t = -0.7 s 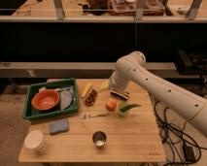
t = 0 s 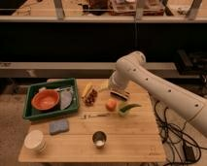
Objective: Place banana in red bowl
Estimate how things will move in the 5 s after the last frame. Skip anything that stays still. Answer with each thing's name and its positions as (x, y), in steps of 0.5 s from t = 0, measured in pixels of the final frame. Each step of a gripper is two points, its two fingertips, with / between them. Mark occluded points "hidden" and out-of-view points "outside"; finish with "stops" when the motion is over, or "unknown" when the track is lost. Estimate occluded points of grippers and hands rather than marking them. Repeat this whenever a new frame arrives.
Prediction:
robot's right gripper: (121, 94)/(100, 91) (121, 94)/(100, 91) (121, 95)/(100, 91) (121, 95)/(100, 91) (121, 94)/(100, 91) (114, 84)/(94, 81) (113, 83)/(93, 80) (105, 81)/(85, 81) (99, 81)/(80, 82) (97, 82)/(79, 83) (95, 83)/(78, 85)

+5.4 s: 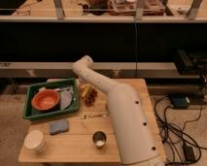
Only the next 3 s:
yellow banana: (86, 90) (85, 90) (84, 90) (80, 81) (63, 75) (53, 83) (49, 93)
robot's right gripper: (92, 85)/(80, 87) (89, 87)/(80, 88) (87, 87)/(79, 88) (84, 76)/(74, 77) (67, 70)/(56, 70) (57, 77)/(43, 79) (57, 89)/(43, 92)

